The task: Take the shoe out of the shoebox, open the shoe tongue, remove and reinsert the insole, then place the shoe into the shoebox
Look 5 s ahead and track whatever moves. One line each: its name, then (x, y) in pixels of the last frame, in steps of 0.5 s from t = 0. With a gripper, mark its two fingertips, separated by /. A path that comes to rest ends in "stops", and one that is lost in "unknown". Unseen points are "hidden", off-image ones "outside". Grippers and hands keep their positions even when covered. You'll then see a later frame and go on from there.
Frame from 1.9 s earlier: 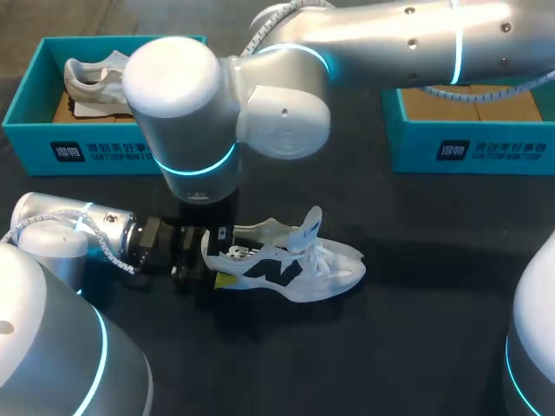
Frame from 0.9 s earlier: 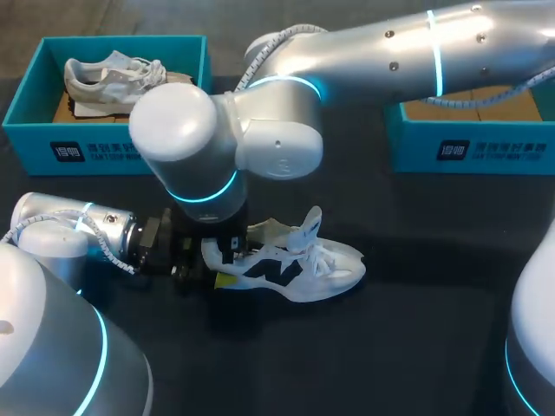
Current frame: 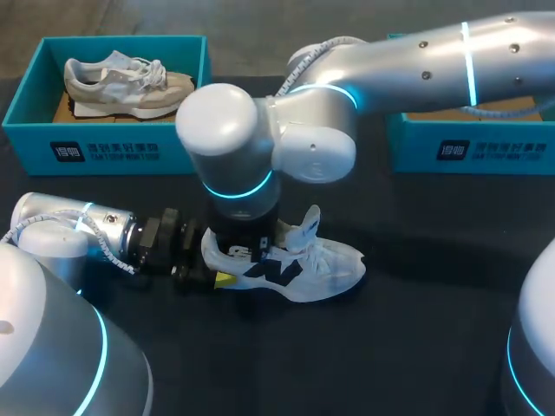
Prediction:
robot's right gripper: (270, 246)/(270, 246) (282, 247)/(282, 247) (285, 256)/(287, 244) (284, 260)/(286, 249) (284, 265)/(286, 255) (282, 273)/(284, 265) (280, 272)/(281, 270) (276, 274)/(277, 272) (273, 267)/(273, 265) (273, 262)/(273, 260) (275, 255)/(275, 253)

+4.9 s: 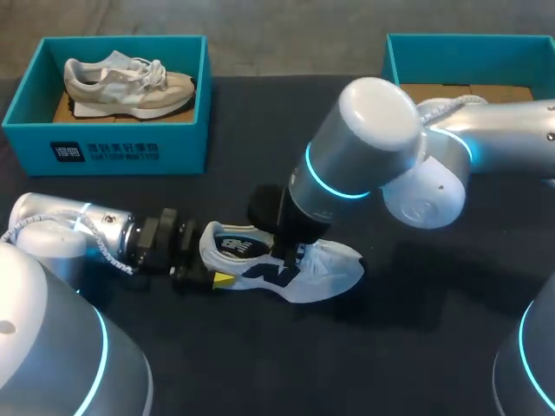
robot's right gripper: (273, 256)/(274, 254) (282, 250)/(283, 248) (280, 255)/(282, 241) (271, 246)/(272, 233) (257, 236)/(257, 221) (246, 233)/(245, 219) (243, 227)/(243, 227) (246, 216)/(246, 216) (257, 201)/(257, 201) (273, 184)/(273, 184) (274, 187)/(273, 166)

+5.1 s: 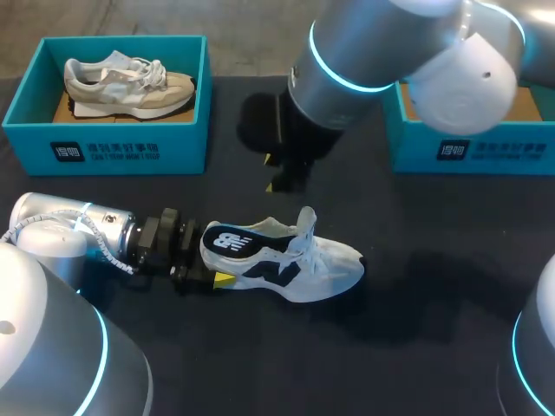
robot's right gripper: (273, 189)/(271, 167) (260, 202)/(259, 184) (249, 212)/(248, 198) (243, 225)/(241, 204) (242, 235)/(239, 206) (241, 236)/(239, 221) (239, 231)/(239, 228) (239, 229)/(239, 228) (240, 229)/(240, 229) (240, 237)/(239, 224) (238, 244)/(237, 232)

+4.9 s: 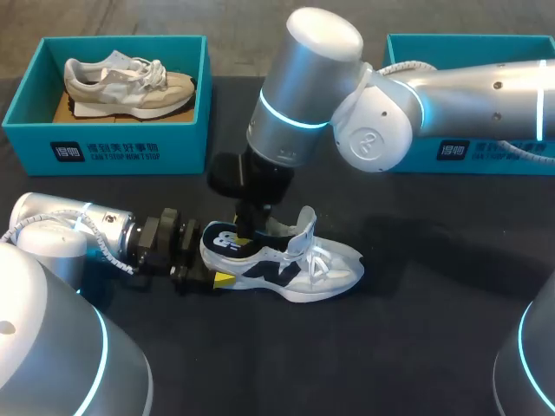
black insole: (275, 257) (274, 255) (274, 254) (273, 253) (268, 241) (266, 222) (265, 216) (263, 211) (261, 187) (274, 153) (303, 130)
robot's right gripper: (239, 241)/(238, 230) (238, 247)/(237, 235) (237, 248)/(236, 237) (233, 240)/(233, 238) (230, 217)/(230, 216) (237, 185)/(236, 183) (243, 186)/(242, 184) (238, 181)/(238, 180) (230, 155)/(230, 154) (248, 119)/(248, 118) (287, 84)/(287, 83)

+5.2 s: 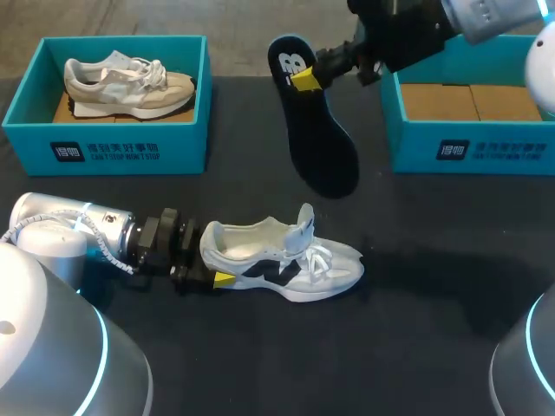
black insole: (316, 121) (315, 111) (324, 104) (343, 107) (342, 96) (344, 104) (371, 109) (398, 128) (414, 135) (421, 139) (421, 138)
robot's right gripper: (295, 83)/(295, 81) (296, 71)/(297, 70) (308, 53)/(308, 53) (327, 55)/(327, 54) (328, 40)/(329, 39) (339, 37)/(340, 36) (379, 33)/(380, 33) (399, 45)/(400, 45) (418, 56)/(418, 56) (421, 61)/(421, 61) (421, 61)/(421, 61)

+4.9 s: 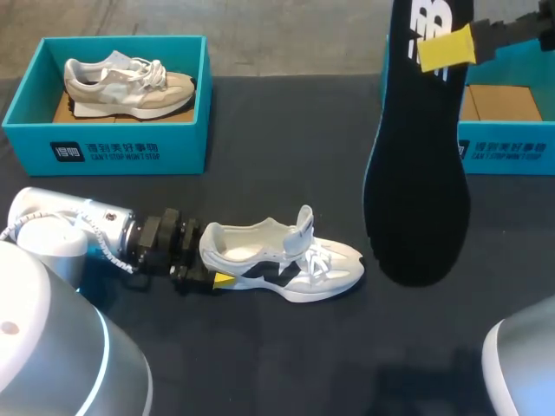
robot's left gripper: (240, 244)/(234, 278) (235, 242)/(228, 278) (222, 242)/(214, 277) (208, 238)/(203, 274) (188, 235)/(181, 272) (167, 228)/(161, 267) (164, 212)/(157, 253) (194, 188)/(183, 228) (205, 189)/(192, 225) (208, 187)/(194, 223) (236, 179)/(222, 216)

